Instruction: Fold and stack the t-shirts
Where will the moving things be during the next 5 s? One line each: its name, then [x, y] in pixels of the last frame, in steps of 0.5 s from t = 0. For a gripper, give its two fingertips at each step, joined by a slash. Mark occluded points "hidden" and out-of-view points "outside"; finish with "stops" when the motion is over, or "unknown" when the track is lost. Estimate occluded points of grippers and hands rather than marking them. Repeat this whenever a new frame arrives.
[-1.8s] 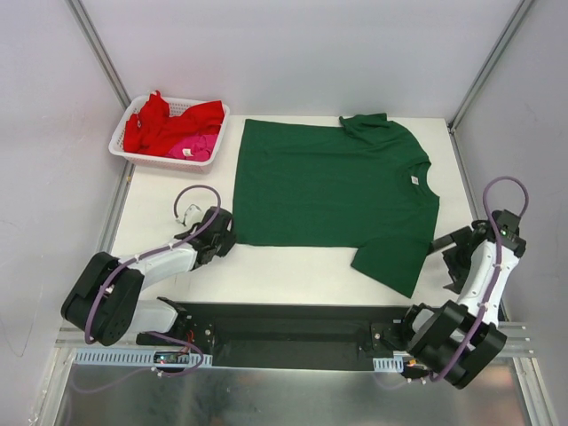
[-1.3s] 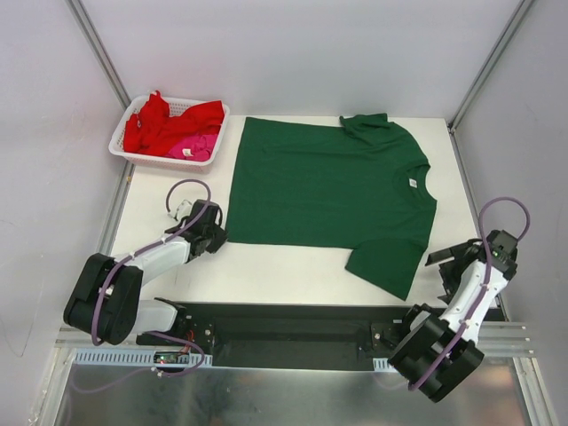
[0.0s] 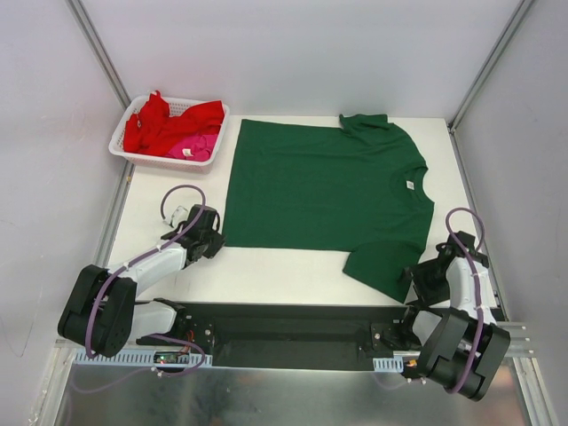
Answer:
dark green t-shirt: [332, 195] [332, 195] [332, 195] [332, 195] [332, 193] [332, 188] [331, 182] [330, 179] stops
robot's left gripper: [221, 243]/[221, 242] [220, 243]/[221, 242] [220, 242]/[221, 242] [220, 242]/[221, 242] [221, 228]/[221, 228] [219, 229]/[219, 229] [219, 216]/[219, 216] [218, 214]/[218, 214] [219, 212]/[219, 212] [220, 212]/[220, 211] [220, 204]/[220, 204]
robot's right gripper: [400, 283]/[408, 302] [399, 285]/[407, 302] [400, 292]/[406, 301] [405, 289]/[405, 290] [412, 265]/[413, 266] [420, 234]/[421, 235] [424, 216]/[424, 217] [423, 212]/[423, 213] [423, 204]/[423, 205] [422, 204]/[423, 205] [423, 200]/[423, 200]

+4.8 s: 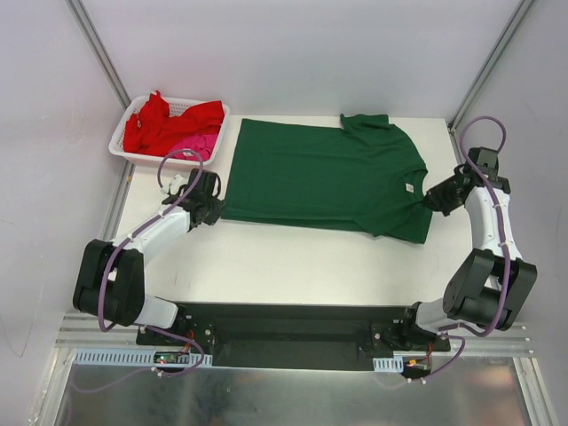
robot's left gripper: [220, 211]/[220, 210] [221, 201]/[221, 200] [219, 200]/[219, 200] [218, 200]/[218, 199] [218, 196]/[218, 196] [220, 188]/[220, 188] [220, 188]/[220, 188] [220, 187]/[220, 186] [219, 181]/[219, 181] [222, 173]/[222, 172] [225, 170]/[226, 170]
robot's right gripper: [423, 202]/[423, 203] [422, 197]/[422, 197] [421, 194]/[421, 195] [420, 186]/[421, 186] [418, 186]/[419, 186] [419, 182]/[419, 183] [419, 182]/[419, 182] [418, 181]/[419, 181] [418, 178]/[418, 178] [422, 172]/[422, 172] [420, 169]/[420, 169]

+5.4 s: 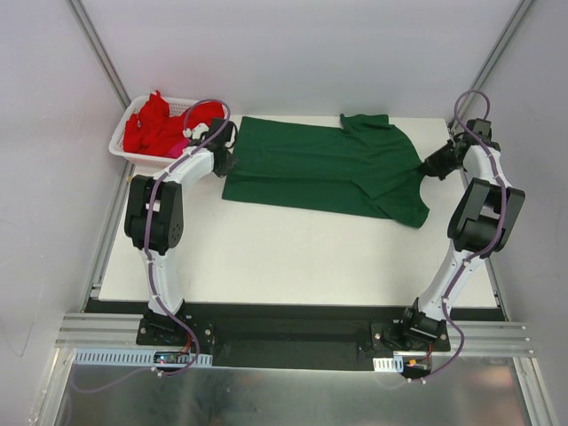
robot's left gripper: [227, 170]/[228, 170] [216, 161]/[239, 146] [234, 164]/[264, 155] [240, 189]/[268, 181] [240, 184]/[267, 175] [242, 190]/[269, 180] [245, 193]/[271, 184] [245, 197]/[271, 188] [245, 201]/[270, 192] [245, 206]/[268, 193] [240, 206]/[263, 192]
robot's right gripper: [417, 170]/[417, 170] [409, 140]/[423, 162] [385, 184]/[406, 204] [390, 194]/[413, 212] [404, 200]/[427, 213] [411, 212]/[416, 215] [419, 198]/[420, 199] [412, 195]/[429, 200] [419, 194]/[444, 208] [412, 208]/[418, 213] [425, 207]/[432, 211]

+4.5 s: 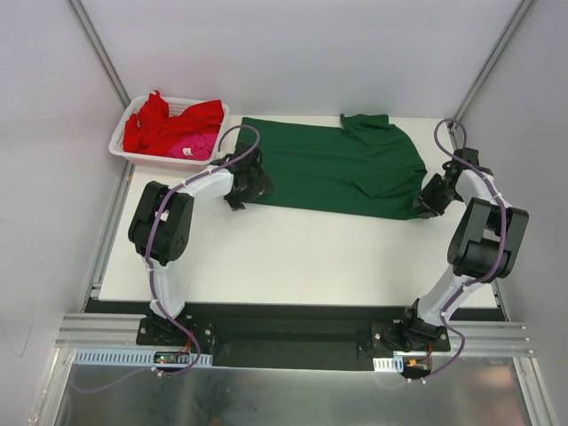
dark green t-shirt: [333, 167] [333, 167] [333, 167] [334, 167] [336, 168] [336, 169] [336, 169] [336, 171] [336, 187] [335, 202] [335, 215]
robot's left gripper: [244, 206]/[268, 193] [240, 206]/[262, 192] [237, 204]/[261, 191] [240, 184]/[265, 171] [239, 187]/[263, 175] [242, 184]/[266, 172] [245, 191]/[268, 178] [244, 197]/[267, 184] [240, 217]/[264, 203] [233, 241]/[257, 225] [232, 253]/[255, 237]
robot's right gripper: [412, 208]/[418, 214] [426, 207]/[433, 211] [420, 190]/[438, 202] [393, 192]/[406, 204] [404, 200]/[420, 212] [397, 179]/[418, 192] [384, 192]/[403, 206] [386, 195]/[403, 210] [386, 215]/[404, 230] [385, 230]/[403, 245] [385, 246]/[404, 261]

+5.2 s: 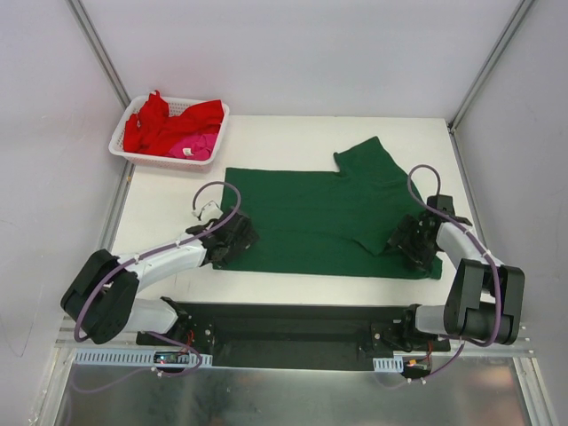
robot's left gripper: [227, 257]/[251, 240] [219, 260]/[246, 246] [220, 237]/[250, 226] [218, 243]/[247, 231] [216, 244]/[245, 232] [213, 244]/[242, 232] [213, 246]/[242, 233] [218, 238]/[248, 227] [218, 220]/[246, 208] [222, 202]/[250, 190] [240, 169]/[264, 162]
robot's right gripper: [386, 250]/[407, 265] [389, 236]/[411, 251] [375, 237]/[389, 252] [366, 249]/[376, 259] [369, 252]/[370, 253] [363, 227]/[364, 227] [354, 215]/[363, 217] [356, 187]/[385, 196] [395, 212]/[419, 232] [381, 177]/[405, 193] [372, 135]/[390, 148]

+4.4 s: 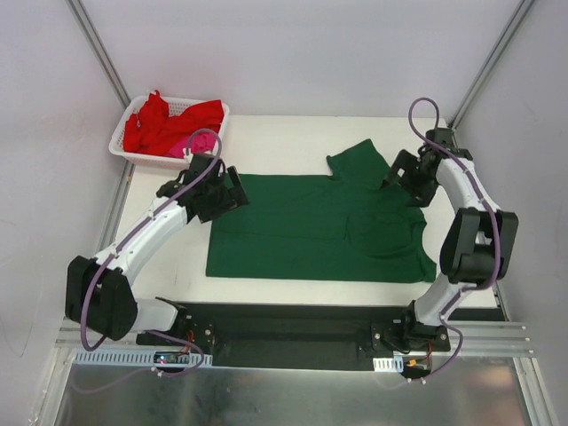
dark green t-shirt: [328, 225] [328, 225] [328, 225] [328, 225] [329, 226] [329, 230] [329, 237] [329, 243] stops
robot's left gripper: [220, 213]/[248, 201] [236, 170]/[260, 163] [243, 213]/[270, 206] [233, 228]/[259, 216] [230, 230]/[255, 217] [234, 242]/[258, 229] [230, 250]/[253, 235] [226, 255]/[250, 241] [223, 251]/[250, 240] [205, 216]/[232, 201] [200, 223]/[224, 204]
robot's right gripper: [383, 187]/[407, 204] [375, 130]/[394, 143] [374, 183]/[400, 198] [374, 219]/[400, 235] [373, 221]/[399, 234] [377, 232]/[404, 245] [379, 236]/[406, 249] [381, 244]/[409, 257] [386, 236]/[414, 250] [385, 190]/[414, 204] [371, 162]/[397, 176]

